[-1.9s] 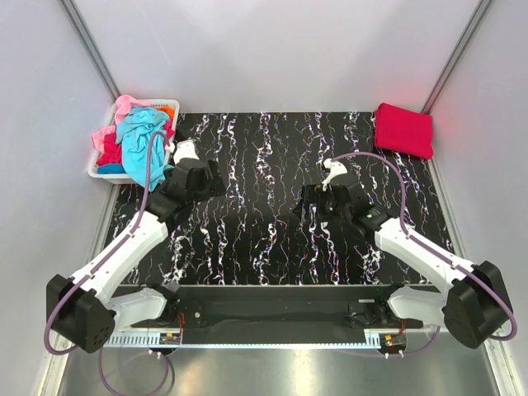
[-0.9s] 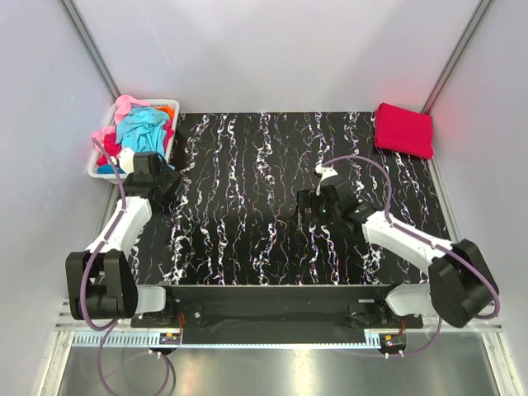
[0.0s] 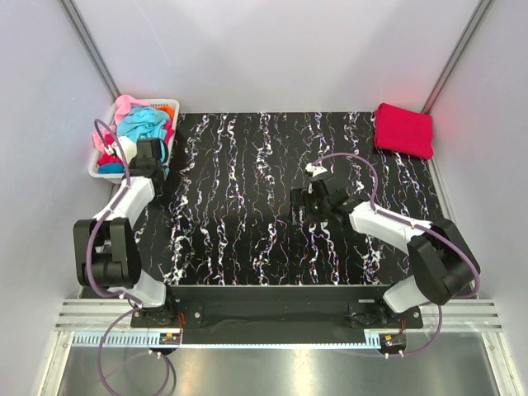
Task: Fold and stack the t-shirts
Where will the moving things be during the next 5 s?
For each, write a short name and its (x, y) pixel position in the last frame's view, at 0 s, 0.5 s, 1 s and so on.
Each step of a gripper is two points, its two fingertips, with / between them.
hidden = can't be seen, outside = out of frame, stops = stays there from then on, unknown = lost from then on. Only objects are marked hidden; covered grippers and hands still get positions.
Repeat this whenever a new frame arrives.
turquoise t-shirt: (143, 146) (190, 154) (275, 191) (317, 220) (254, 190) (267, 206) (287, 215) (290, 216) (290, 216) (288, 216) (283, 215)
robot's left gripper: (151, 172)/(151, 172) (198, 136)/(198, 136) (314, 161)/(314, 161) (284, 157)/(285, 157) (241, 131)/(242, 131) (305, 157)/(309, 158) (272, 189)/(299, 197) (229, 217)/(254, 212) (227, 217)/(244, 207) (233, 204)/(247, 194) (227, 199)/(241, 189)
robot's right gripper: (290, 218)/(313, 215) (301, 196)/(327, 197) (357, 169)/(384, 183) (367, 171)/(394, 186) (357, 179)/(384, 192) (354, 185)/(381, 197) (360, 188)/(388, 201) (338, 220)/(364, 227) (325, 223)/(348, 231) (324, 213)/(346, 221) (333, 212)/(333, 212)

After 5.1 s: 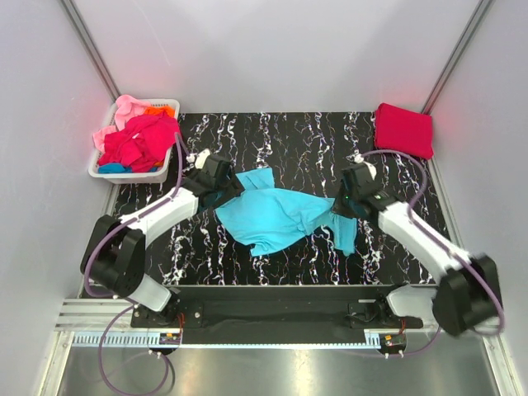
turquoise t-shirt: (282, 215) (292, 227) (295, 242) (295, 243) (295, 243) (295, 243) (291, 237) (286, 237) (280, 241) (278, 243) (276, 243)
robot's left gripper: (226, 198)/(241, 189) (228, 188)/(243, 179) (264, 177)/(279, 171) (280, 186)/(294, 183) (279, 194)/(291, 191) (281, 190)/(281, 190) (252, 153)/(252, 153) (218, 184)/(218, 184) (202, 247)/(212, 242) (203, 228)/(216, 219) (212, 191)/(223, 183)
robot's right gripper: (334, 209)/(334, 209) (342, 239)/(342, 239) (335, 257)/(343, 261) (340, 246)/(349, 251) (339, 245)/(347, 249) (339, 242)/(347, 247) (333, 239)/(341, 243) (318, 217)/(327, 221) (307, 200)/(315, 203) (296, 204)/(303, 206) (291, 218)/(299, 220)

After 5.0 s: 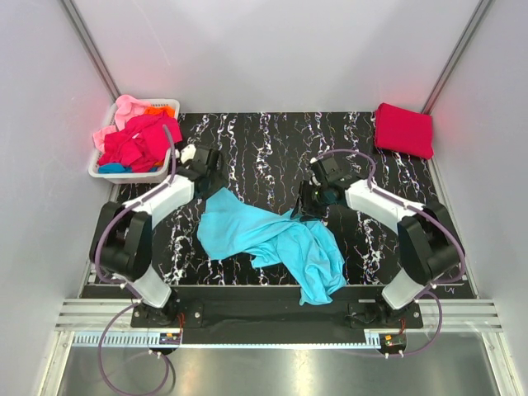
turquoise t-shirt: (276, 243) (276, 243) (276, 243) (276, 243) (275, 243) (273, 246) (271, 249) (258, 255) (257, 256) (256, 217) (264, 186)
robot's left gripper: (212, 192)/(223, 184) (207, 187)/(215, 181) (199, 189)/(208, 183) (206, 188)/(214, 182) (212, 183)/(212, 183) (209, 189)/(209, 189) (174, 220)/(174, 220) (155, 243)/(155, 243) (156, 241)/(156, 241) (141, 195)/(141, 195) (157, 129)/(157, 129)
robot's right gripper: (291, 218)/(299, 220) (290, 215)/(298, 217) (290, 215)/(298, 217) (290, 213)/(297, 215) (290, 212)/(298, 215) (298, 212)/(306, 215) (302, 211)/(312, 214) (293, 223)/(303, 225) (302, 238)/(302, 238) (321, 165)/(321, 165) (349, 142)/(349, 142)

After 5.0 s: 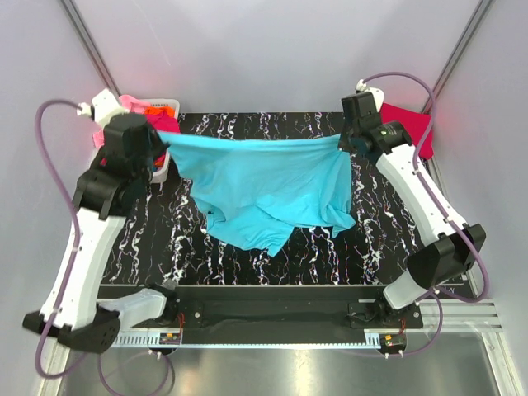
turquoise t-shirt: (264, 186) (264, 186) (266, 225) (263, 225) (263, 225) (263, 225) (264, 217) (244, 205) (209, 222) (197, 231) (198, 234)
robot's left gripper: (155, 135)/(155, 135) (172, 135)/(172, 135) (179, 222)/(179, 222) (180, 227)/(180, 227) (180, 227)/(180, 227) (180, 227)/(180, 227) (166, 205)/(166, 205) (135, 146)/(135, 146) (108, 151)/(108, 151) (126, 161)/(126, 161) (133, 177)/(133, 177)
robot's right gripper: (348, 144)/(348, 144) (348, 166)/(348, 166) (339, 228)/(364, 242) (328, 223)/(339, 228) (323, 224)/(331, 228) (326, 231)/(326, 231) (340, 204)/(340, 204) (381, 152)/(381, 152) (358, 196)/(377, 203) (316, 224)/(333, 230) (266, 252)/(278, 252)

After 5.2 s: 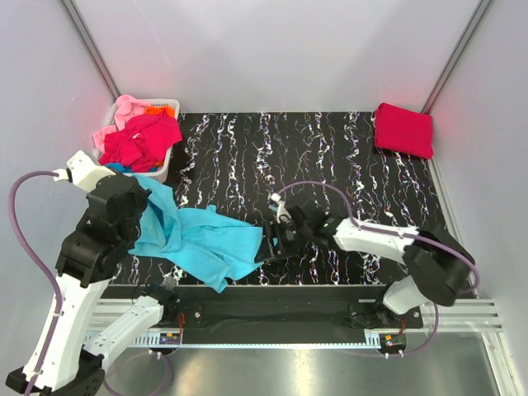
turquoise t-shirt: (198, 235) (198, 236) (198, 236) (198, 236) (198, 236) (198, 237) (198, 237) (198, 237) (215, 224) (247, 208) (262, 197)
robot's left gripper: (134, 178)/(134, 178) (132, 181)/(132, 181) (132, 182)/(132, 182) (131, 185)/(131, 185) (128, 186)/(128, 186) (128, 187)/(128, 187) (126, 188)/(126, 188) (124, 189)/(124, 189) (136, 187)/(136, 187) (135, 172)/(135, 172) (128, 122)/(128, 122)
robot's right gripper: (255, 261)/(268, 260) (227, 261)/(236, 260) (221, 259)/(230, 258) (224, 263)/(233, 263) (223, 268)/(232, 268) (225, 270)/(231, 270) (222, 266)/(223, 266) (231, 266)/(231, 266) (293, 199)/(293, 199) (369, 161)/(369, 161) (402, 141)/(402, 141)

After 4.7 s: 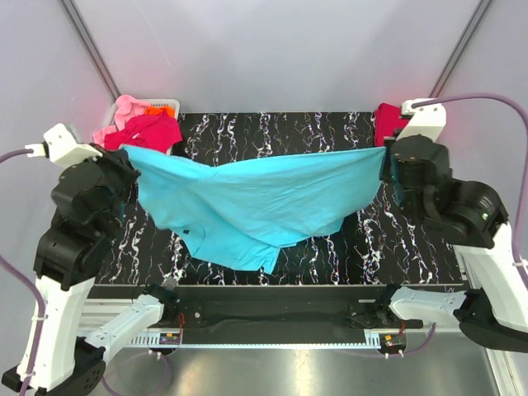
turquoise t-shirt: (254, 200) (268, 193) (277, 184) (271, 164) (266, 184) (268, 218) (284, 213) (287, 207) (287, 207) (288, 210) (290, 213)
robot's left gripper: (124, 149)/(124, 149) (153, 112)/(153, 112) (167, 121)/(167, 121) (163, 101)/(163, 101) (73, 133)/(73, 133) (153, 93)/(153, 93) (210, 131)/(210, 131) (215, 130)/(215, 130) (214, 149)/(214, 149) (209, 157)/(209, 157) (198, 167)/(198, 167)
robot's right gripper: (391, 149)/(391, 149) (399, 140)/(399, 140) (381, 129)/(381, 129) (388, 112)/(388, 112) (435, 137)/(435, 137) (389, 126)/(389, 126) (356, 149)/(356, 149) (352, 144)/(352, 144) (362, 145)/(362, 145) (374, 148)/(374, 148) (371, 155)/(371, 155)

